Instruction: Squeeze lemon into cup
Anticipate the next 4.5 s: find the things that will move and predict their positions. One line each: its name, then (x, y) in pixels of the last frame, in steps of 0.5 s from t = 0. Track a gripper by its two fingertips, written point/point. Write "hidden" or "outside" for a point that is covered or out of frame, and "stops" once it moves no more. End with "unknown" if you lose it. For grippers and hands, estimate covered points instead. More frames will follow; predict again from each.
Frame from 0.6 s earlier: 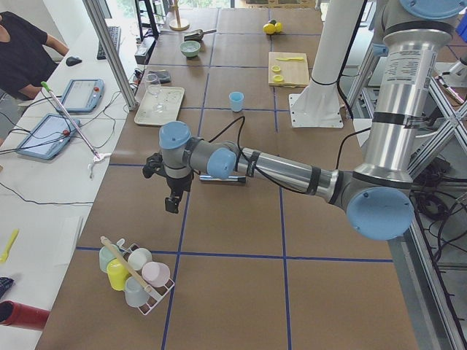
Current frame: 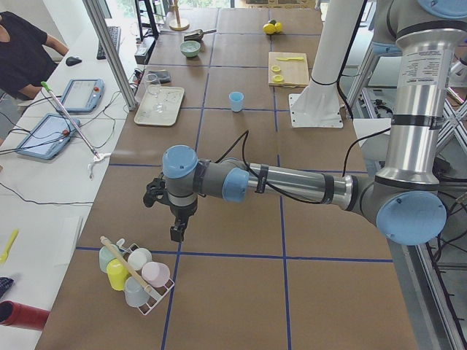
robot's left gripper: (181, 239)/(191, 216) (185, 248)/(194, 224) (193, 253)/(203, 229) (202, 255)/(209, 229) (203, 257)/(208, 230) stops

